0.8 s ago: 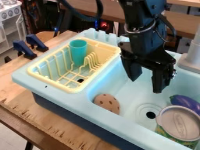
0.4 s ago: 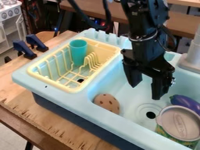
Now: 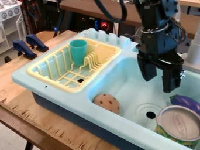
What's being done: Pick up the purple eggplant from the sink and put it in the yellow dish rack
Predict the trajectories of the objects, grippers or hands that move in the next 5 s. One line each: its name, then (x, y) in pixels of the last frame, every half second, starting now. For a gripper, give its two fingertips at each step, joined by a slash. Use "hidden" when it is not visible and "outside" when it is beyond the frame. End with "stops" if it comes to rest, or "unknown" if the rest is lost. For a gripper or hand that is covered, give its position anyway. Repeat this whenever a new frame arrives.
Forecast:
purple eggplant: (187, 104) (187, 104) (187, 104) (187, 104) (187, 104) (188, 105) (187, 106) (182, 98) (178, 89) (141, 66) (114, 55)
green can with gray lid: (178, 129) (178, 129) (178, 129) (178, 129) (178, 129) (183, 132) (183, 132) (183, 132) stops
black robot gripper: (148, 80)/(167, 92) (169, 85)/(170, 97) (189, 90)/(173, 101) (198, 91)/(174, 104) (196, 94)/(171, 107) (196, 102)/(175, 115) (194, 104)/(175, 116) (190, 93)/(170, 107) (187, 83)/(165, 98) (154, 64)/(128, 73) (128, 56)/(101, 60)

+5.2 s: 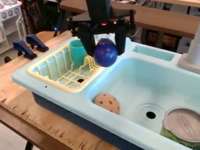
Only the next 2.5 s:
purple eggplant: (105, 52) (81, 61) (73, 65) (74, 69) (76, 73) (78, 77)
black robot gripper: (120, 54)/(92, 56) (93, 61)/(69, 64) (85, 65)/(61, 69) (89, 63)/(65, 67) (93, 60)/(70, 64) (97, 57)/(74, 62)

